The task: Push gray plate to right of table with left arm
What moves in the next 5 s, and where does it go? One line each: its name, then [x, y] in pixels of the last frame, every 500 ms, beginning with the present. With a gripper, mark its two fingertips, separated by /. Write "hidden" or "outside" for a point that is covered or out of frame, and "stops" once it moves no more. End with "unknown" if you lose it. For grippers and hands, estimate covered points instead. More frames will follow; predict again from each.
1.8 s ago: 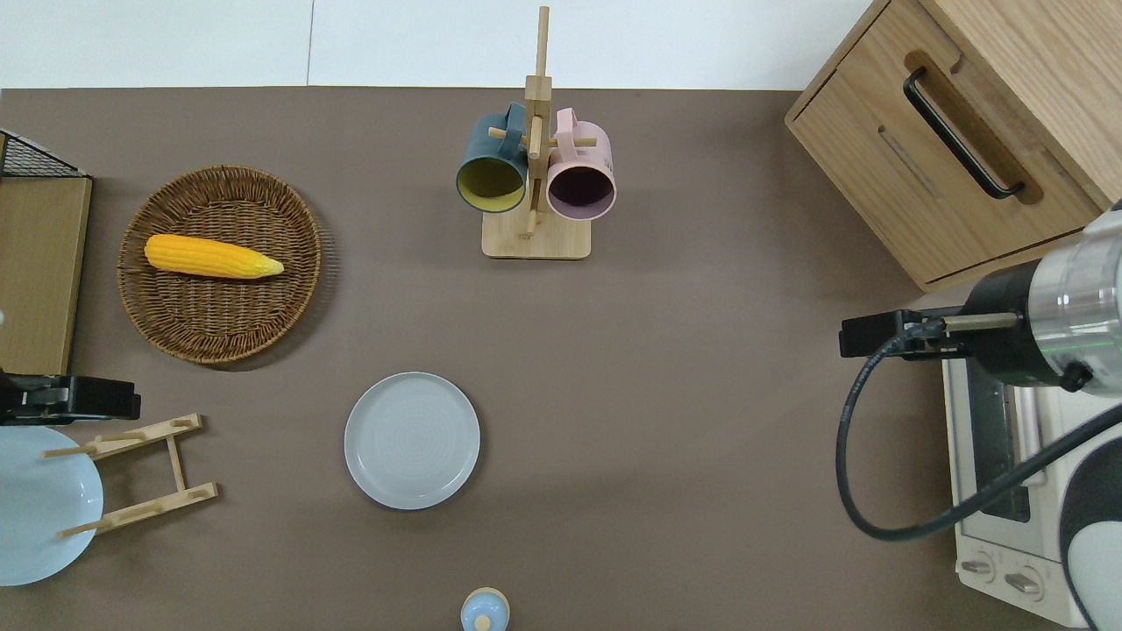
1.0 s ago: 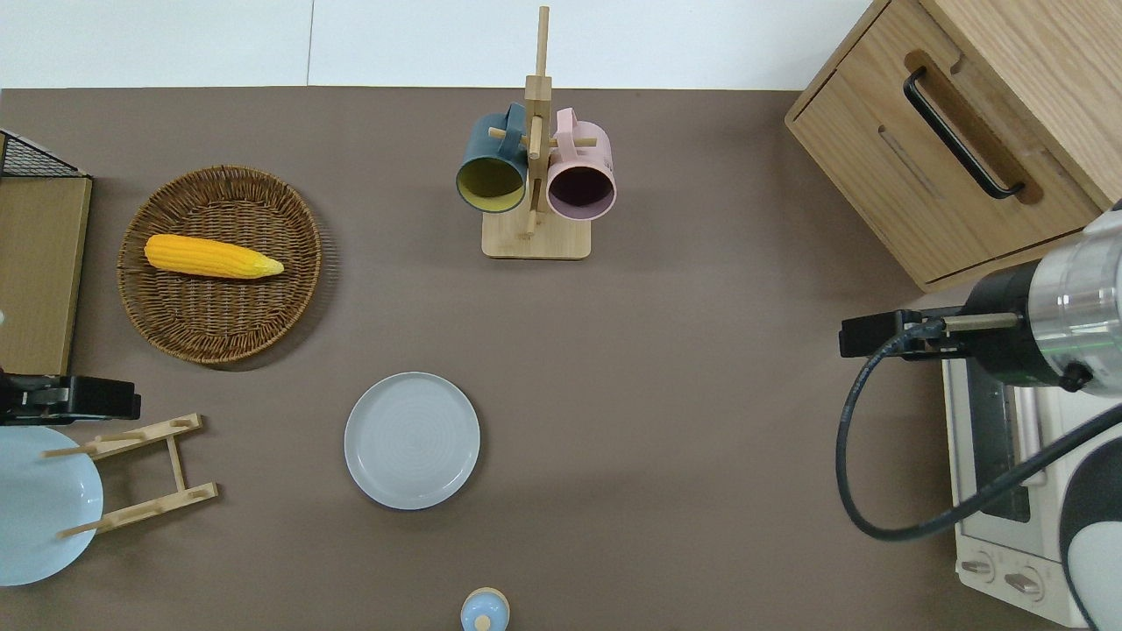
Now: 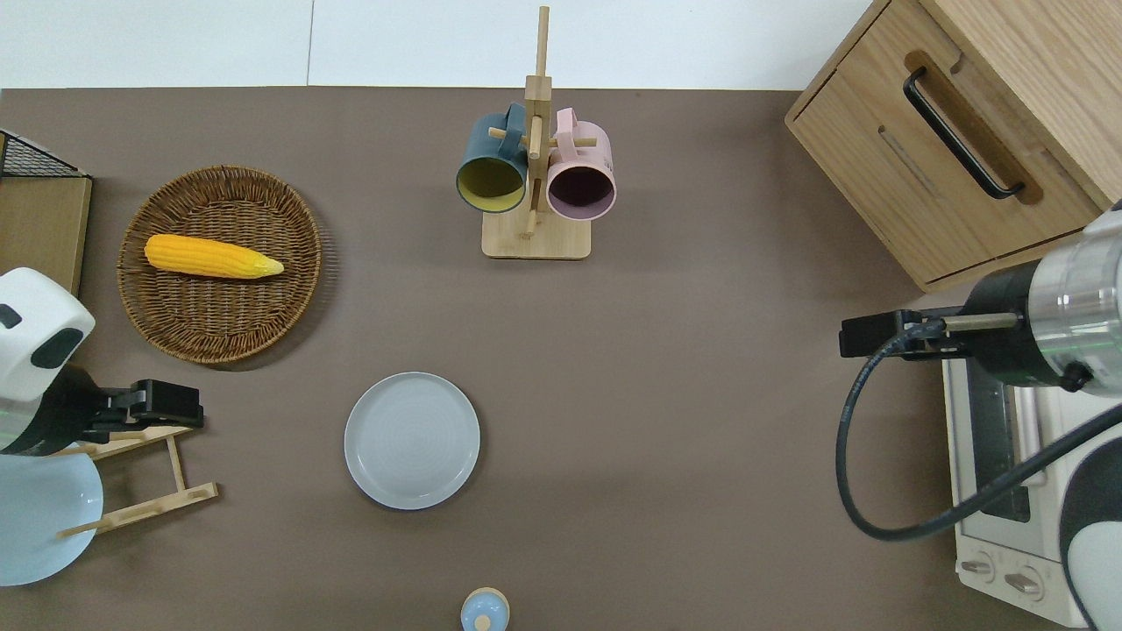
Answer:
gray plate: [412, 440] [412, 440] [412, 440] [412, 440] [412, 440] [412, 440] [412, 440] [415, 440] [428, 440] [454, 439] [481, 439]
robot's left gripper: [197, 418]/[109, 434] [233, 435]/[151, 452] [283, 444]/[210, 460] [322, 455]/[255, 469] [356, 461]/[295, 475] [371, 461]/[316, 475] [368, 462]/[336, 470] [360, 462]/[356, 463] [364, 460]/[361, 460] [392, 459]/[389, 460] [431, 461]/[428, 462]

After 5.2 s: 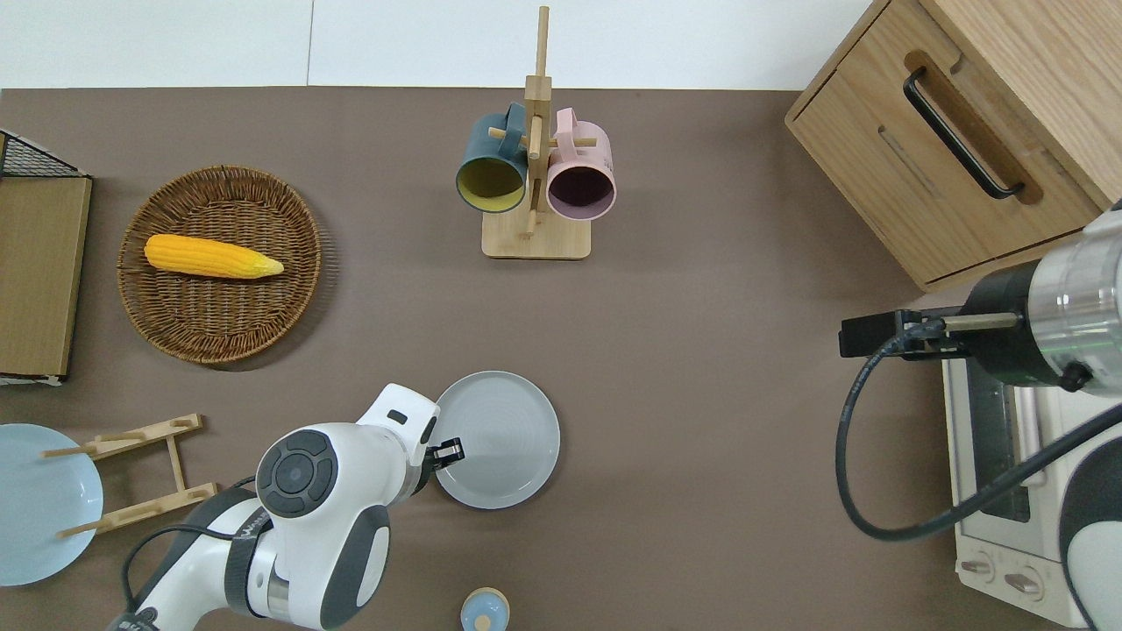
gray plate: [493, 440] [523, 442] [556, 443] [588, 445] [620, 448] [649, 452] [674, 457] [685, 460] stops
robot's left gripper: [437, 462]/[435, 463] [467, 463]/[464, 464] [499, 465]/[497, 466] [528, 467]/[525, 468] [565, 471]/[562, 472] [597, 477]/[595, 478] [615, 481]/[612, 482] [628, 483]/[626, 484] [630, 484]/[627, 485] [665, 482]/[608, 498] [652, 496]/[590, 510]

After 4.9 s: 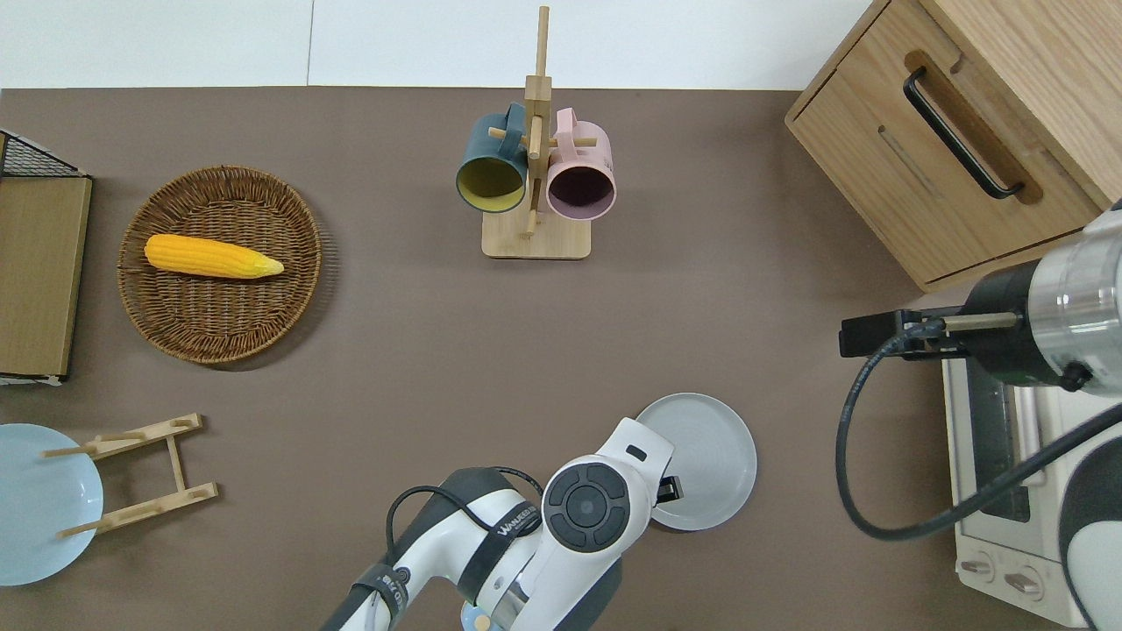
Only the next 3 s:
robot's left gripper: [655, 493]/[593, 508] [584, 481]/[514, 491] [468, 437]/[397, 446] [369, 409]/[295, 420] [280, 388]/[199, 402] [230, 383]/[137, 397] [175, 371]/[74, 388]

